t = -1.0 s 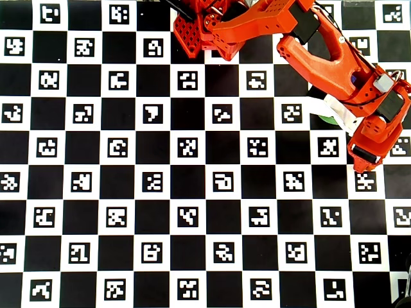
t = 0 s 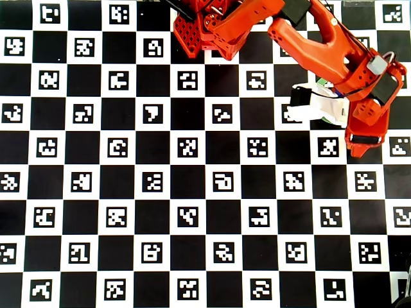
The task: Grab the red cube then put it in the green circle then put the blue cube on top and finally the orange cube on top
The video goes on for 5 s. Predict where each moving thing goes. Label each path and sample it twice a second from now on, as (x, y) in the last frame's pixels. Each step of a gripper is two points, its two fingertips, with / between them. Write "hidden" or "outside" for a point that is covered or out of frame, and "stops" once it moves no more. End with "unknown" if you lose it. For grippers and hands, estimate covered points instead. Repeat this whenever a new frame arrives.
orange cube: (358, 140) (348, 127) (344, 107) (347, 92) (350, 83) (349, 84) (350, 81) stops
red robot gripper: (356, 156)/(358, 133) (348, 143)/(348, 120) (345, 123)/(344, 100) (349, 108)/(347, 86) (352, 99)/(350, 76) (350, 100)/(349, 78) (352, 97)/(350, 75) (346, 103)/(348, 75) (338, 111)/(346, 76) (330, 119)/(344, 76) (304, 120)/(311, 90)

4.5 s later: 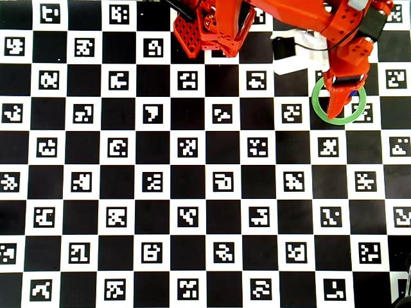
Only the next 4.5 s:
red robot gripper: (330, 119)/(344, 76) (304, 120)/(311, 90) (278, 122)/(278, 104) (253, 122)/(248, 114) (232, 117)/(226, 114) (223, 113)/(216, 112) (221, 117)/(214, 117) stops

